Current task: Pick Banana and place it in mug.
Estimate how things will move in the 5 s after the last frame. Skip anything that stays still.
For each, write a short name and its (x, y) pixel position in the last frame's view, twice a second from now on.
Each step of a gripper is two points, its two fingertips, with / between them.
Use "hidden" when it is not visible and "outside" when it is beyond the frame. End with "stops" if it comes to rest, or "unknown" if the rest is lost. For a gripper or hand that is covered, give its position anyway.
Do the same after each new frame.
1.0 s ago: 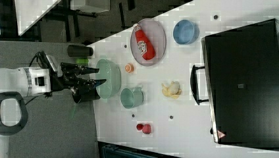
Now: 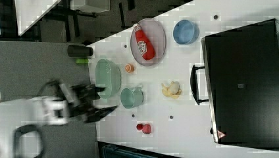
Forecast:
peeled yellow toy banana: (172, 89) (172, 89) (172, 90) (168, 91) (165, 93) (143, 90) (113, 85) (108, 95) (105, 107) (114, 104) (123, 100)
black robot gripper: (105, 89)/(118, 106) (134, 90)/(144, 100) (161, 92)/(168, 94) (162, 92)/(168, 95) (163, 92)/(167, 95) (142, 90)/(147, 93) (111, 87)/(117, 89) (107, 96)/(112, 97) (104, 108)/(108, 109) (109, 104)/(115, 107) (114, 99)/(122, 104)

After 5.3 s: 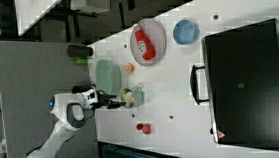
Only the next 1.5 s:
black robot gripper: (117, 96)/(126, 103) (108, 90)/(117, 100) (105, 89)/(114, 105) (105, 91)/(114, 112)

